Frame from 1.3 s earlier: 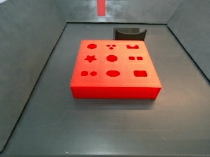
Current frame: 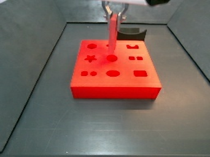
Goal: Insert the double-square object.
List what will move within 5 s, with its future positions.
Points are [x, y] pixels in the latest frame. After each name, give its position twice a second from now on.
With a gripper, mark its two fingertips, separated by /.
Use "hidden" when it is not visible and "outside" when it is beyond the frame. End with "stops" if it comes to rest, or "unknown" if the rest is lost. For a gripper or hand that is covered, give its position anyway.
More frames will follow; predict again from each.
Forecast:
red double-square peg: [113, 34] [116, 35] [119, 35] [127, 39] [134, 39] [137, 40] [141, 40] [141, 42] [139, 42] [138, 42] [139, 41]
gripper: [120, 30]/[107, 28] [124, 33]/[112, 30] [125, 32]/[115, 28] [132, 36]/[125, 31] [137, 37]/[132, 32] [138, 38]/[136, 32] [142, 38]/[140, 32] [142, 40]/[140, 34] [139, 42]/[138, 36] [140, 40]/[138, 34] [141, 39]/[138, 33]

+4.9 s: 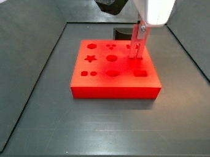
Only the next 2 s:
red double-square peg: [139, 41] [139, 41] [141, 42] [141, 43] [138, 45]
gripper: [141, 39]/[138, 33] [141, 40]/[139, 34] [143, 40]/[141, 34] [143, 41]/[141, 35] [139, 43]/[137, 37]

